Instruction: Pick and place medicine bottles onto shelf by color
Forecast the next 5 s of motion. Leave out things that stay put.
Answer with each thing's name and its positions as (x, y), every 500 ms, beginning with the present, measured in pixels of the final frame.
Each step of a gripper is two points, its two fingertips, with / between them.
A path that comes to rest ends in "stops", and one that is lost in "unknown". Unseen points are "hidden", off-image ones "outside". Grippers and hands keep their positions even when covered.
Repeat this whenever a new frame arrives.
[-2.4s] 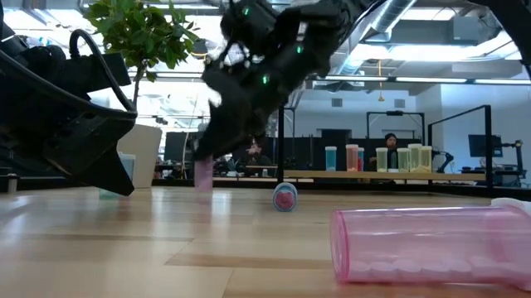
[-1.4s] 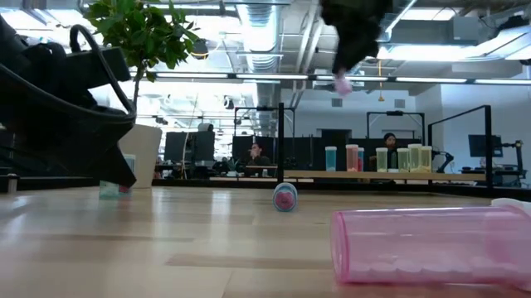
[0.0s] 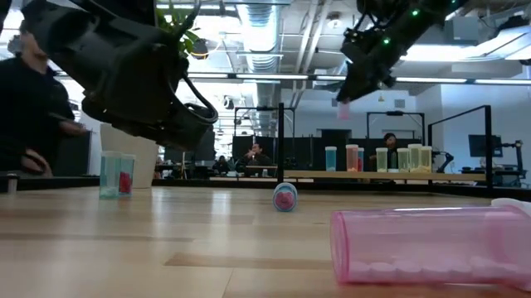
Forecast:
pink pill bottle with white cap: (344, 107) (317, 130) (305, 147) (304, 157) (311, 157) stops
robot's left gripper: (168, 139)/(188, 147) (168, 140)/(189, 148) (168, 141)/(188, 148) (167, 142)/(188, 148) (168, 142)/(189, 148) (170, 143)/(191, 148) (176, 139)/(197, 145) (178, 140)/(199, 146) (178, 141)/(199, 146) (178, 141)/(199, 146) (180, 144)/(199, 153)
robot's right gripper: (335, 101)/(341, 103) (306, 122)/(312, 124) (295, 143)/(302, 145) (298, 150)/(306, 151) (305, 151)/(312, 152) (307, 152)/(314, 153) (304, 154)/(312, 155) (308, 155)/(315, 156) (306, 155)/(317, 156) (311, 109)/(323, 114) (330, 66)/(338, 80)

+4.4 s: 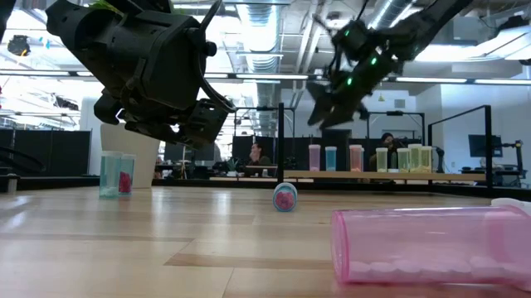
blue bottle with red pills: (285, 197) (285, 197) (285, 197) (285, 197) (285, 197) (285, 197) (285, 197) (285, 197) (285, 197) (285, 197) (288, 179)
robot's left gripper: (178, 141)/(199, 146) (176, 145)/(196, 153) (226, 159)/(242, 162) (314, 62)/(353, 18) (302, 42)/outside (153, 54)/(168, 23) (128, 31)/(123, 10) (121, 38)/(113, 20) (118, 38)/(110, 20) stops
robot's right gripper: (309, 122)/(321, 126) (323, 71)/(332, 83) (383, 61)/(385, 80) (461, 26)/(441, 55) (410, 55)/(414, 84) (313, 128)/(336, 151) (285, 164)/(310, 180) (282, 167)/(307, 177) (280, 166)/(306, 176) (277, 163)/(306, 175) (279, 185)/(309, 196)

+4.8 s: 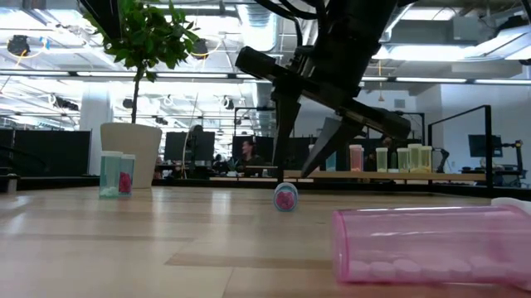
blue bottle with red pills: (285, 197) (294, 153) (304, 109) hidden hidden hidden hidden hidden hidden hidden hidden
robot's left gripper: (118, 39)/(109, 20) (116, 40)/(106, 23) (132, 34)/(127, 14) outside outside outside outside outside outside outside outside
robot's right gripper: (278, 163)/(307, 175) (277, 205)/(306, 213) (296, 165)/(312, 168) outside outside outside outside outside outside outside outside

